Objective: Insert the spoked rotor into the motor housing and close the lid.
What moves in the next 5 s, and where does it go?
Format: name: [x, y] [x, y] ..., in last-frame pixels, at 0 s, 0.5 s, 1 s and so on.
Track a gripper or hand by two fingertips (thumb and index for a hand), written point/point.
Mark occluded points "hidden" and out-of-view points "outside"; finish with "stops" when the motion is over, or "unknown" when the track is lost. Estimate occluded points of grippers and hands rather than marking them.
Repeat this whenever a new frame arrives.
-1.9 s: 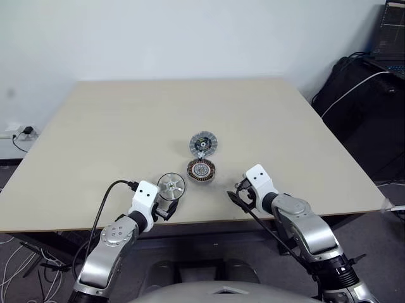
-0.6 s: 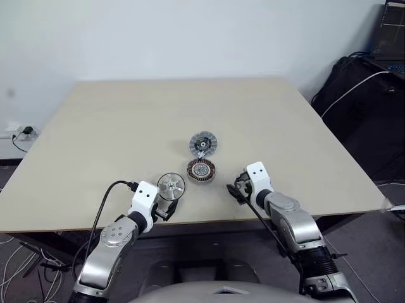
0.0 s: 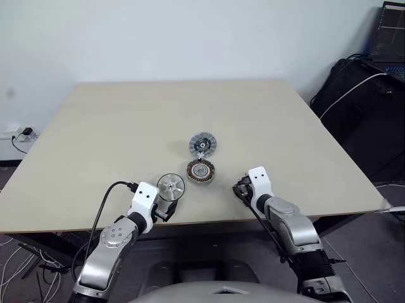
right gripper: [233, 187]/[240, 182] [225, 176]/[231, 173] [202, 169]/[206, 166] [195, 168]/[199, 166] [193, 169]/[197, 166] [192, 166]/[196, 164] [191, 164]/[195, 161] [190, 165]/[194, 162] [187, 167]/[191, 164] [191, 163]/[194, 161] [191, 166]/[195, 163]

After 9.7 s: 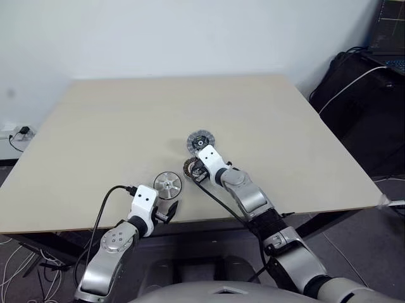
silver spoked rotor: [168, 186] [168, 186] [168, 186] [168, 186] [168, 186] [168, 186] [170, 184] [171, 183] [172, 182] [172, 181] [175, 181]
left gripper: [178, 200]/[150, 196] [178, 200]/[150, 197] [178, 201]/[150, 197] [176, 199]/[149, 196] [169, 191]/[142, 192] [166, 185]/[144, 189] [169, 183]/[159, 189] [161, 184]/[159, 190] [160, 182]/[159, 188] [165, 178]/[163, 183] [170, 175]/[169, 180]
right gripper: [193, 167]/[197, 164] [192, 167]/[196, 164] [192, 167]/[195, 164] [193, 165]/[197, 162] [202, 163]/[206, 160] [209, 162]/[212, 160] [213, 166]/[216, 164] stops

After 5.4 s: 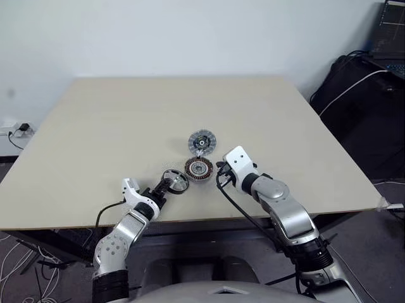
silver spoked rotor: [175, 182] [178, 161] [197, 162] [207, 158] [202, 164] [201, 166] stops
left gripper: [170, 179]/[169, 182] [171, 159]/[170, 163] [190, 160]/[189, 165] [202, 155]/[201, 160] [198, 161]/[197, 165] [199, 155]/[198, 161] [196, 164]/[192, 171] [178, 179]/[172, 178] [178, 196]/[173, 198] [180, 191]/[175, 193] [182, 193]/[177, 195]
right gripper: [216, 164]/[218, 162] [218, 162]/[220, 160] [224, 163]/[227, 161] [228, 162]/[230, 160] [228, 162]/[230, 160] [228, 162]/[230, 160] [224, 160]/[227, 158] [202, 167]/[206, 164] [192, 166]/[197, 163] [197, 169]/[202, 163] [198, 173]/[200, 161]

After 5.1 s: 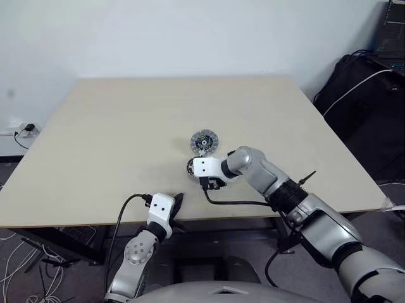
silver spoked rotor: [200, 168] [200, 168] [202, 168] [211, 170] [208, 176] [202, 178] [201, 175] [200, 173] [197, 174] hidden [203, 166]
motor housing with copper coils: [200, 169] [200, 169] [202, 170] [211, 171] [208, 178] [202, 180] [201, 176] [200, 175] [197, 175] hidden [203, 168]
round gray lid with circuit board: [204, 142] [204, 142] [206, 144] [223, 146] [228, 157] [227, 165] [227, 164] [225, 162] [221, 161] [219, 157] [203, 141]
right gripper: [198, 174]/[199, 161] [199, 174]/[199, 162] [203, 177]/[202, 161] [211, 179]/[212, 163] [203, 183]/[211, 169] [195, 184]/[208, 172] [191, 180]/[206, 169] [177, 173]/[195, 160] [150, 167]/[171, 145] [124, 173]/[139, 144] [137, 177]/[149, 150]
human hand: outside outside outside outside outside outside outside outside [316, 242]/[318, 254] [218, 160]/[223, 166] outside

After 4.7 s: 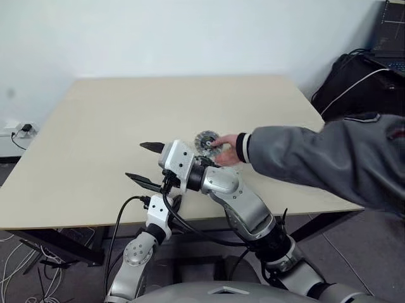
silver spoked rotor: [204, 167] [203, 166] [202, 165] [201, 165] [201, 165] [202, 164] [211, 166] [212, 173] [204, 181] [201, 179] [201, 178]
motor housing with copper coils: [204, 169] [203, 167] [202, 166] [201, 166] [201, 166] [202, 165] [211, 167] [212, 174] [204, 182] [201, 180] [201, 179]
round gray lid with circuit board: [208, 143] [200, 140] [198, 139] [197, 139] [197, 139] [200, 138] [218, 142] [227, 152] [227, 164] hidden hidden
right gripper: [125, 174]/[140, 145] [145, 180]/[155, 153] [182, 175]/[187, 155] [200, 174]/[201, 157] [201, 173]/[200, 159] [201, 172]/[201, 158] [209, 175]/[212, 159] [207, 180]/[215, 166] [196, 187]/[209, 174] [185, 170]/[196, 162] [175, 151]/[182, 148]

